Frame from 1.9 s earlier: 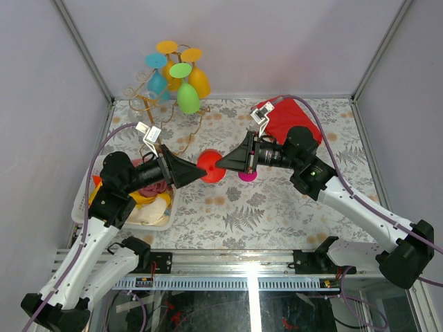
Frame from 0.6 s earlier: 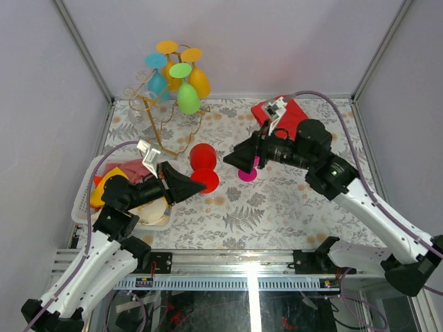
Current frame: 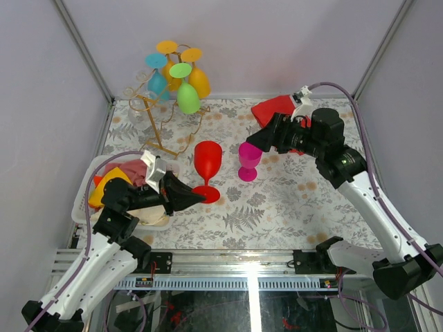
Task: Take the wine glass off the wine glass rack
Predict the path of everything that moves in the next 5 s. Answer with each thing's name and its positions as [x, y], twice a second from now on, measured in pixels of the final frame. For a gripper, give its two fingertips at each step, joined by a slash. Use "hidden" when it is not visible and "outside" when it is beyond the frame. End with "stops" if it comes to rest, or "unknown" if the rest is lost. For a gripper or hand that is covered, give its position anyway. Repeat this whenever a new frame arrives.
red wine glass: [208, 167] [212, 171] [215, 173] [215, 176] [216, 179] [218, 182] [223, 179] [248, 165] [283, 162] [301, 162] [284, 166]
robot's left gripper: [209, 197]/[209, 197] [210, 206]/[210, 206] [209, 210]/[209, 210] [209, 210]/[209, 210] [208, 217]/[208, 217] [207, 218]/[207, 218] [208, 205]/[207, 221] [191, 176]/[203, 198] [182, 174]/[199, 190] [174, 173]/[193, 186] [174, 172]/[193, 185]
robot's right gripper: [247, 139]/[261, 139] [239, 144]/[246, 142] [234, 151]/[237, 151] [232, 155]/[235, 155] [226, 160]/[230, 159] [216, 167]/[218, 166] [219, 171]/[219, 171] [243, 162]/[243, 162] [285, 161]/[285, 161] [287, 159]/[287, 159] [276, 161]/[276, 161]

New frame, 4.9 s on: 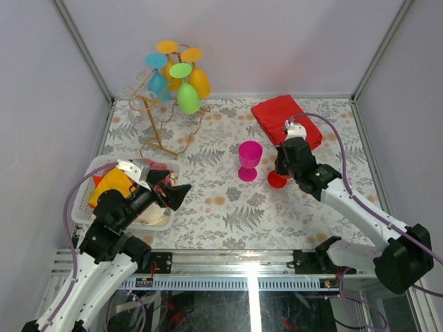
red wine glass: [284, 166] [280, 162] [276, 158] stops
robot's left gripper: [174, 172]/[193, 185] [173, 172]/[193, 185] [174, 172]/[193, 185] [174, 172]/[194, 185] [175, 172]/[194, 185] [176, 173]/[195, 185] [175, 165]/[194, 175] [174, 128]/[197, 131] [155, 92]/[176, 83] [159, 83]/[175, 71] [168, 78]/[180, 68]
robot's right gripper: [277, 162]/[277, 162] [271, 158]/[271, 158] [266, 155]/[268, 155] [265, 153]/[267, 153] [264, 154]/[268, 154] [266, 144]/[271, 144] [264, 138]/[282, 136] [251, 149]/[267, 141] [251, 156]/[266, 146] [254, 161]/[270, 151] [255, 163]/[271, 152]

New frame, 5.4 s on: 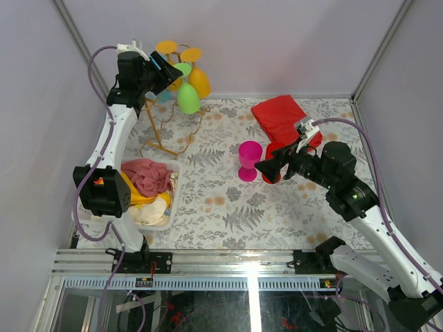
green wine glass: [186, 90] [186, 89] [185, 87] [182, 82] [180, 82] [183, 81] [185, 81] [192, 91] [205, 116] [216, 153] [229, 190]
robot's left gripper: [172, 79]/[181, 72] [174, 77]/[180, 72] [176, 73]/[178, 71] [178, 71]/[178, 71] [179, 72]/[179, 72] [180, 68]/[180, 68] [182, 70]/[182, 70] [185, 80]/[185, 80] [201, 106]/[201, 106] [201, 151]/[201, 151] [223, 190]/[223, 190]
robot's right gripper: [255, 163]/[271, 152] [255, 164]/[270, 153] [255, 165]/[271, 154] [254, 165]/[270, 154] [254, 165]/[270, 154] [255, 165]/[270, 155] [255, 165]/[270, 155] [254, 165]/[270, 155] [253, 161]/[268, 155] [251, 169]/[258, 164] [239, 185]/[246, 184]

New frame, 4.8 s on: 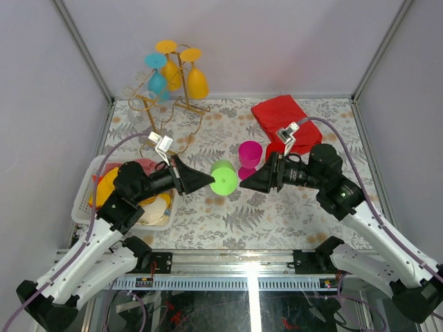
green wine glass: [224, 178] [231, 196] [234, 204] [230, 200] [231, 194] [234, 195] [237, 200] [235, 200] [239, 202] [243, 202] [258, 193]
robot's left gripper: [217, 178]/[217, 178] [232, 201]/[232, 201] [227, 200]/[228, 201] [228, 207]/[229, 209] [230, 211]/[230, 211] [222, 230]/[222, 230] [218, 238]/[218, 238] [220, 237]/[220, 237] [221, 238]/[221, 238] [219, 214]/[220, 233] [193, 184]/[208, 198]
robot's right gripper: [241, 183]/[247, 180] [238, 192]/[241, 191] [236, 197]/[236, 197] [232, 194]/[232, 194] [234, 190]/[239, 183] [245, 165]/[260, 161] [240, 172]/[245, 167] [249, 171]/[258, 165] [244, 186]/[245, 183] [250, 189]/[250, 189] [261, 183]/[261, 183]

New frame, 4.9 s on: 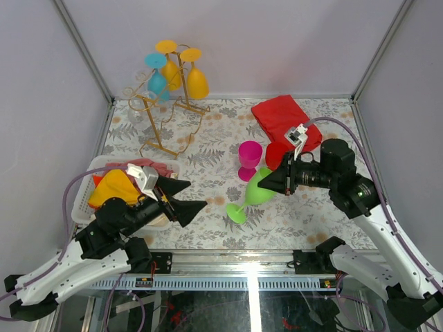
green wine glass: [256, 193] [266, 195] [260, 189] [252, 183] stops
robot's left gripper: [194, 185]/[208, 202] [195, 185]/[212, 192] [185, 183]/[200, 187] [186, 184]/[202, 188] [186, 185]/[202, 188] [191, 183]/[208, 186] [191, 123]/[214, 121] [178, 77]/[196, 67] [182, 63]/[196, 50] [179, 57]/[191, 44] [179, 60]/[192, 47]
robot's right gripper: [258, 183]/[258, 183] [258, 191]/[258, 191] [249, 191]/[249, 191] [242, 186]/[243, 185] [243, 187]/[247, 183] [241, 179]/[253, 169] [259, 175]/[281, 162] [259, 184]/[279, 170] [256, 184]/[277, 167] [255, 186]/[276, 168] [256, 188]/[276, 169]

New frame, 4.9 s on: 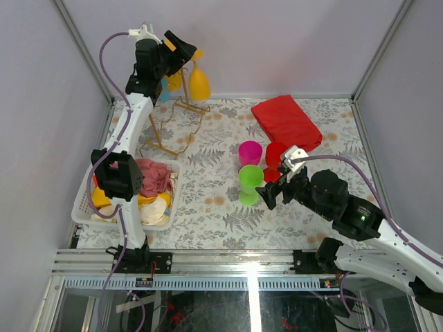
yellow wine glass: [197, 77] [197, 76] [197, 76] [196, 75] [197, 74] [195, 76] [196, 75] [195, 70] [196, 64] stops
robot's left gripper: [179, 59]/[192, 46] [180, 58]/[190, 48] [183, 63]/[191, 55] [182, 61]/[187, 55] [181, 60]/[186, 55] [181, 59]/[188, 51] [183, 57]/[186, 54] [184, 53]/[184, 53] [189, 52]/[189, 52] stops

